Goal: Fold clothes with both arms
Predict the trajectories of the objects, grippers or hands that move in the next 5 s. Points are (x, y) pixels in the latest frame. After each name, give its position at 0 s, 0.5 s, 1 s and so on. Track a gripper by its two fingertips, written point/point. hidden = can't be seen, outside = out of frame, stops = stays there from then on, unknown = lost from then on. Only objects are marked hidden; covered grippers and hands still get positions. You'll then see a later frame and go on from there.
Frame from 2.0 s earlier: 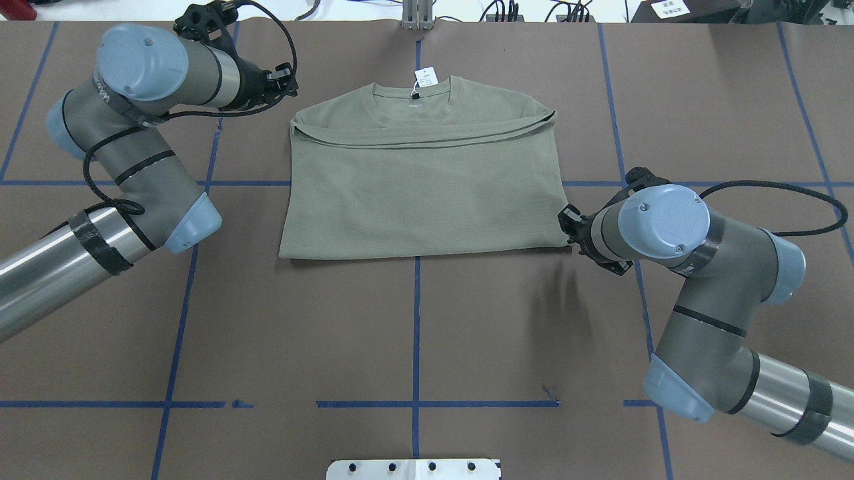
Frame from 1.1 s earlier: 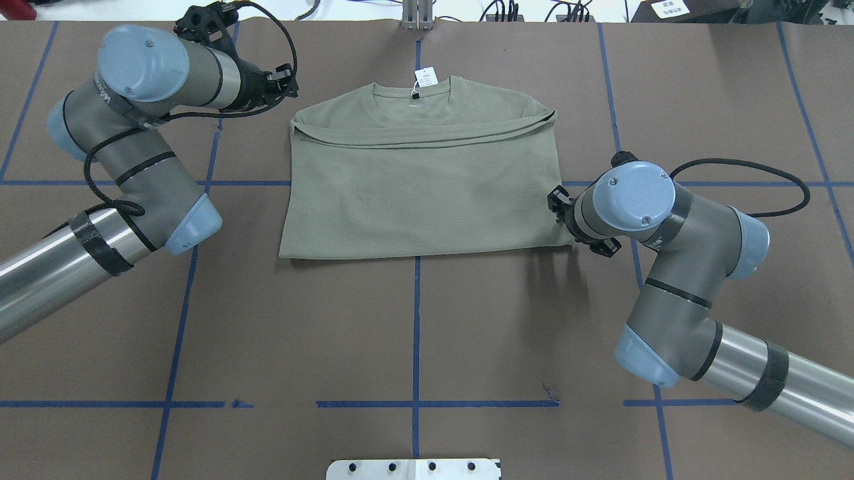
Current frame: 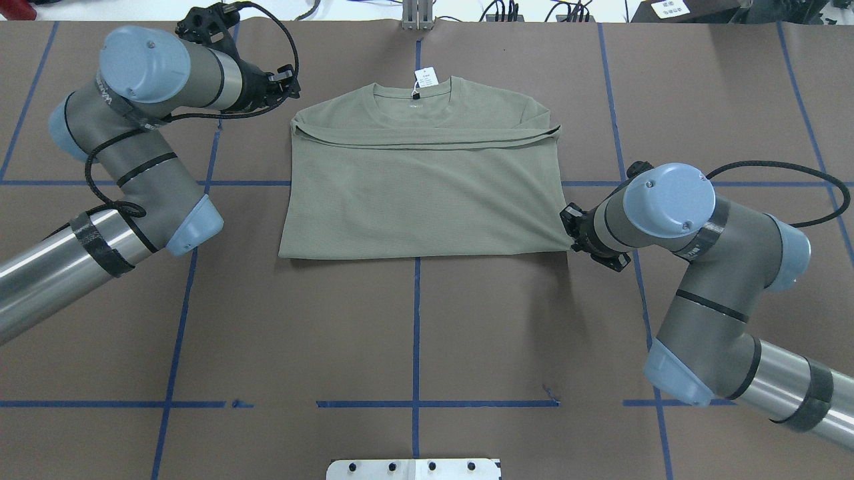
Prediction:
olive green shirt: (424, 175) (456, 217) (492, 272) (505, 304) (506, 309) (506, 309) (506, 309) (505, 308) (505, 307) (474, 280) (429, 234)
robot's left gripper: (277, 101)/(297, 93) (289, 117)/(309, 109) (311, 156)/(330, 146) (327, 204)/(346, 192) (319, 243)/(342, 228) (329, 281)/(353, 266) (324, 286)/(348, 272) (322, 286)/(344, 273) (331, 271)/(332, 270) (303, 212)/(305, 211) (316, 100)/(317, 100)
robot's right gripper: (577, 247)/(577, 247) (595, 301)/(595, 301) (603, 434)/(603, 434) outside (580, 373)/(632, 419) (589, 273)/(641, 311) (588, 264)/(640, 300) (588, 264)/(640, 300) (581, 261)/(633, 297) stops

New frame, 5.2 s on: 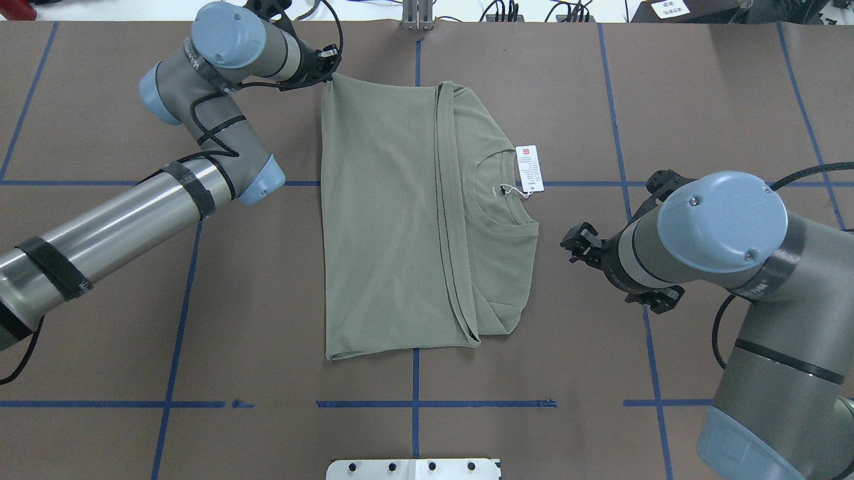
robot's left gripper: (327, 79)/(328, 78) (334, 61)/(335, 61) (332, 60)/(346, 54) (294, 96)/(309, 89) (268, 107)/(283, 99) (262, 111)/(277, 103) (262, 111)/(276, 103) (266, 109)/(280, 101) (263, 109)/(278, 101) stops
robot's right gripper: (576, 258)/(627, 294) (550, 252)/(599, 287) (496, 255)/(545, 281) (460, 281)/(512, 286) (439, 300)/(489, 286) (439, 305)/(485, 286) (478, 305)/(523, 283) (553, 314)/(598, 287) (481, 270)/(526, 248) (436, 250)/(481, 232) (477, 226)/(520, 208)

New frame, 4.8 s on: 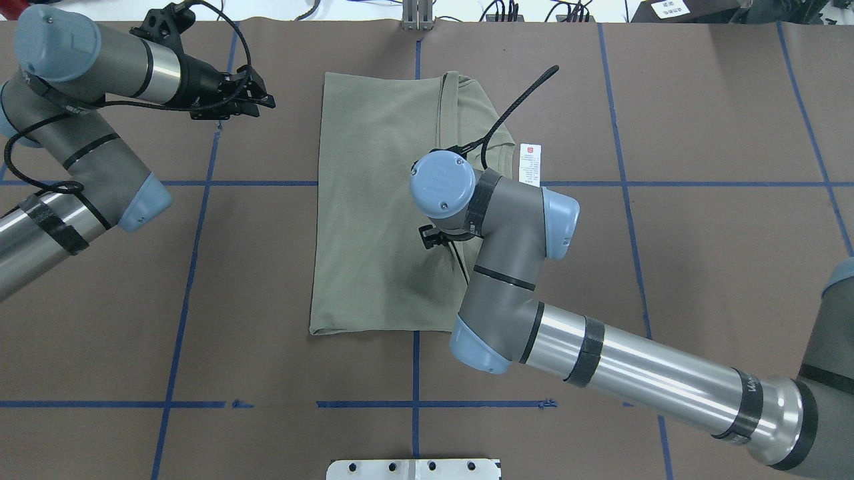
robot's left gripper: (259, 112)/(274, 103) (261, 111)/(276, 102) (264, 109)/(279, 101) (264, 109)/(279, 100) (264, 109)/(279, 100) (262, 111)/(276, 102) (259, 112)/(274, 103) (257, 115)/(272, 105) (255, 118)/(270, 109) (257, 125)/(272, 115) (279, 205)/(295, 192)
robot's right gripper: (449, 239)/(493, 222) (529, 215)/(573, 194) (527, 214)/(574, 198) (480, 246)/(529, 260) (464, 279)/(503, 311) (465, 295)/(497, 331) (468, 298)/(498, 331) (468, 299)/(495, 329) (480, 313)/(483, 316) stops

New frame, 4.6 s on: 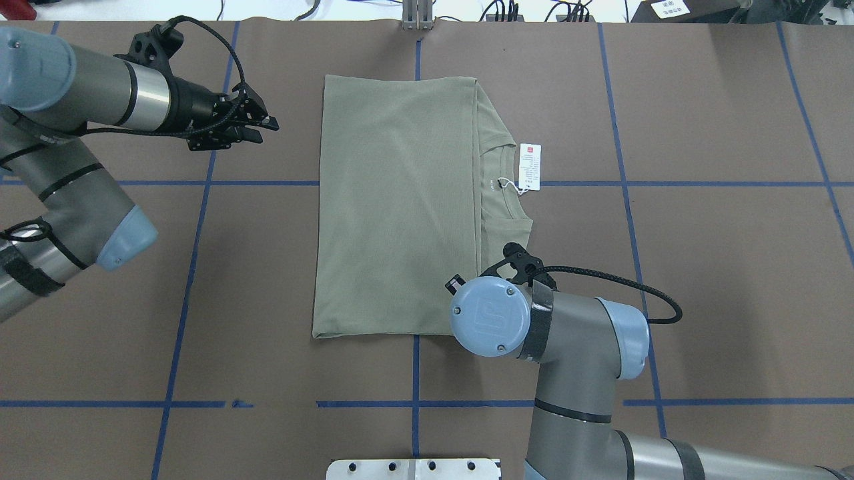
olive green shirt: (414, 208) (415, 209) (416, 210) (416, 211) (416, 211) (416, 211) (419, 223) (424, 242) (428, 254) (429, 234) (429, 231)
robot's left gripper: (263, 140)/(278, 128) (288, 234)/(304, 221) (305, 307)/(325, 291) (312, 331)/(332, 316) (315, 339)/(334, 325) (327, 339)/(331, 337) (333, 344)/(334, 343) (332, 373)/(333, 372) (336, 323)/(338, 321) (332, 233)/(333, 231) (331, 194)/(332, 194)
robot's right gripper: (477, 310)/(479, 312) (481, 309)/(483, 311) (484, 309)/(486, 311) (485, 308)/(487, 310) (486, 307)/(488, 309) (486, 306)/(488, 308) (490, 307)/(492, 309) (513, 351)/(515, 353) (529, 300)/(531, 302) (493, 217)/(495, 219) (475, 188)/(477, 190)

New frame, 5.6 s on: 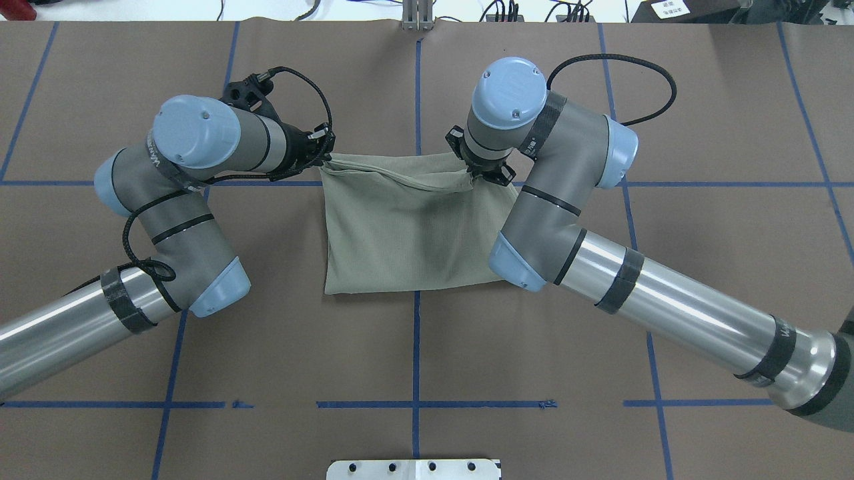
robot's left gripper: (321, 159)/(327, 155) (298, 132)/(319, 120) (258, 129)/(280, 121) (109, 125)/(132, 128) outside outside outside outside outside outside outside
robot's right gripper: (473, 168)/(475, 169) (485, 104)/(517, 118) (574, 93)/(620, 107) (730, 83)/(780, 88) (830, 144)/outside outside outside outside outside outside outside

